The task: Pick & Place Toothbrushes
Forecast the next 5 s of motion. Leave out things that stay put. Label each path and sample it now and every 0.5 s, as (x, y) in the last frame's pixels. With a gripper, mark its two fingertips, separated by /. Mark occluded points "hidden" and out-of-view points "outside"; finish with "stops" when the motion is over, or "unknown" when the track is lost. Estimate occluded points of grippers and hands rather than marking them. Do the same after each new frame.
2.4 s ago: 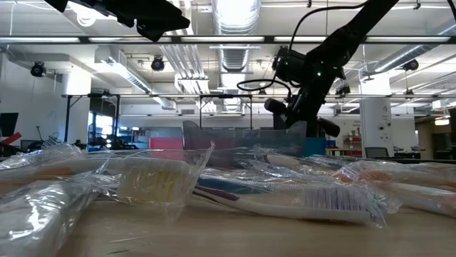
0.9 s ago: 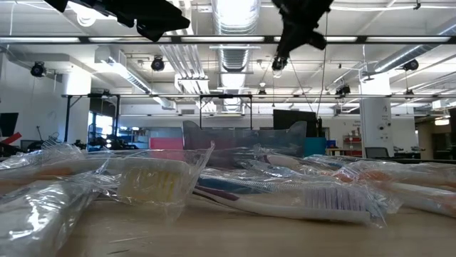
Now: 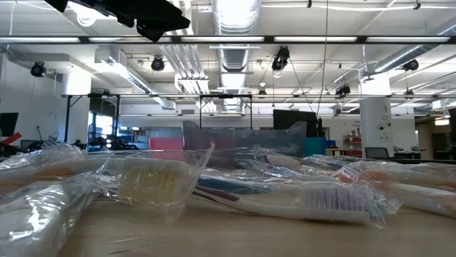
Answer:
wrapped dark purple and white toothbrush: (46, 164) (46, 164) (46, 164) (46, 164) (46, 164) (46, 164) (47, 165) (47, 167) (51, 168) (59, 164) (59, 161)
wrapped orange toothbrush with yellow bristles: (87, 175) (87, 175) (87, 175) (87, 175) (87, 175) (87, 175) (87, 175) (86, 175) (89, 176) (101, 177) (101, 177)
wrapped white toothbrush: (39, 213) (39, 213) (39, 213) (39, 213) (39, 213) (39, 213) (39, 213) (38, 214) (46, 216) (76, 214) (76, 214)
wrapped toothbrush with lilac bristles: (246, 195) (246, 195) (246, 195) (246, 195) (246, 195) (246, 195) (246, 195) (246, 195) (250, 196) (259, 198) (259, 198)
robot's left gripper: (189, 24)/(181, 16) (189, 25)/(183, 15) (163, 42)/(161, 34) (141, 48)/(143, 39) (119, 55)/(118, 41) (95, 86)/(77, 77) (55, 118)/(15, 108) (68, 165)/(30, 164) (59, 174)/(35, 175) (47, 166)/(33, 166) (45, 164)/(29, 164)

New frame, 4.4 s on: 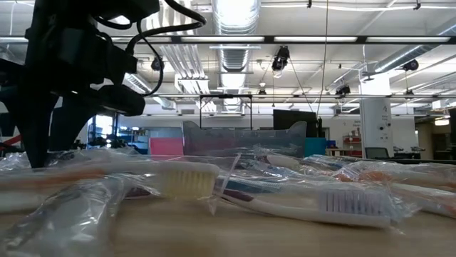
wrapped dark purple and white toothbrush: (59, 165) (59, 162) (59, 158) (58, 158) (60, 163) (61, 165) (66, 133) (137, 81) (225, 46) (218, 71) (212, 96)
robot's left gripper: (50, 168)/(37, 168) (45, 164)/(30, 164) (42, 163)/(25, 162) (37, 163)/(20, 161) (47, 164)/(13, 159) (40, 162)/(25, 161) (39, 136)/(38, 136) (134, 72)/(133, 72) (220, 41)/(220, 41) (210, 63)/(211, 62) (210, 93)/(210, 93)

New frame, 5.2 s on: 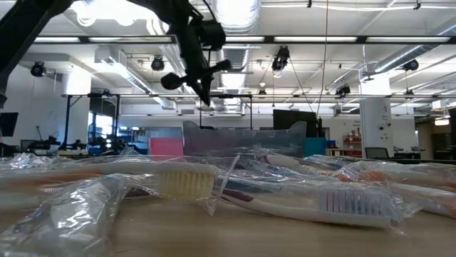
wrapped dark purple and white toothbrush: (208, 107) (196, 128) (194, 143) hidden hidden hidden hidden hidden hidden hidden hidden
robot's left gripper: (206, 106)/(206, 106) (192, 133)/(192, 133) (191, 151)/(192, 151) (188, 153)/(193, 152) (200, 127)/(208, 124) (204, 86)/(212, 82) (216, 24)/(221, 17) outside outside outside outside

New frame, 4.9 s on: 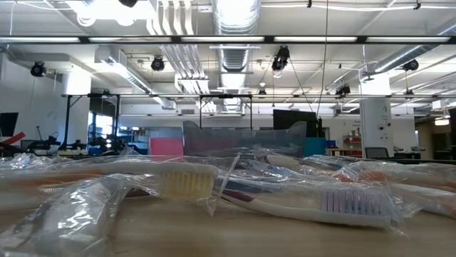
wrapped orange toothbrush with yellow bristles: (101, 177) (101, 177) (101, 177) (101, 177) (101, 177) (101, 177) (101, 175) (101, 172) (105, 158) (113, 135) (186, 60)
wrapped white toothbrush: (76, 214) (76, 214) (76, 214) (76, 214) (76, 214) (76, 214) (80, 215) (86, 215) (99, 215) (116, 214) (121, 214)
wrapped toothbrush with lilac bristles: (259, 198) (259, 198) (259, 198) (259, 198) (259, 198) (259, 198) (261, 198) (263, 198) (266, 198) (269, 198) (269, 198)
robot's left gripper: outside (170, 1)/outside (166, 5)/outside (133, 28)/(119, 16) (90, 41)/(66, 26) (81, 77)/(53, 64) (59, 134)/(28, 125) (37, 180)/outside (42, 181)/(19, 180) (60, 135)/(59, 135) (163, 63)/(163, 63)

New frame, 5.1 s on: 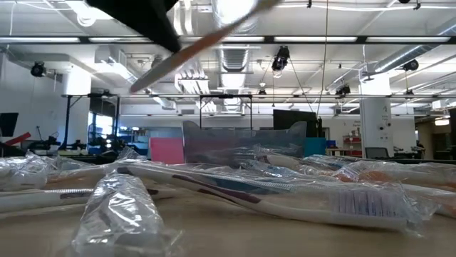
wrapped orange toothbrush with yellow bristles: (204, 43) (216, 13) (226, 12) (236, 10) (242, 10) (244, 10) (245, 10) (245, 11) (248, 13) (254, 13) (258, 18)
robot's left gripper: (179, 44)/(179, 44) outside outside outside outside outside outside outside outside (197, 19)/(195, 13) (186, 19)/(184, 13)
robot's right gripper: outside (356, 21)/(356, 21) outside outside outside outside outside outside outside outside outside/(253, 0)

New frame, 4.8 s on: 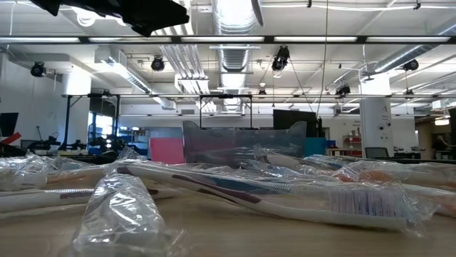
wrapped orange toothbrush with yellow bristles: (256, 9) (260, 33) (264, 61) (266, 102) (264, 128) (267, 143) hidden hidden hidden hidden hidden
robot's left gripper: (188, 19)/(186, 13) (186, 19)/(184, 13) (185, 19)/(184, 16) (185, 20)/(184, 16) (183, 25)/(182, 22) (183, 25)/(182, 22) (183, 25)/(182, 22) (183, 25)/(182, 22) (183, 25)/(182, 22) (183, 25)/(182, 22) (182, 29)/(181, 25)
robot's right gripper: outside (257, 18)/(258, 18) (264, 62)/(265, 62) (260, 99)/(261, 99) (260, 128)/(262, 129) (262, 145)/(263, 146) (262, 146)/(265, 146) (255, 140)/(264, 143) (249, 94)/(256, 98) (252, 17)/(254, 19) outside

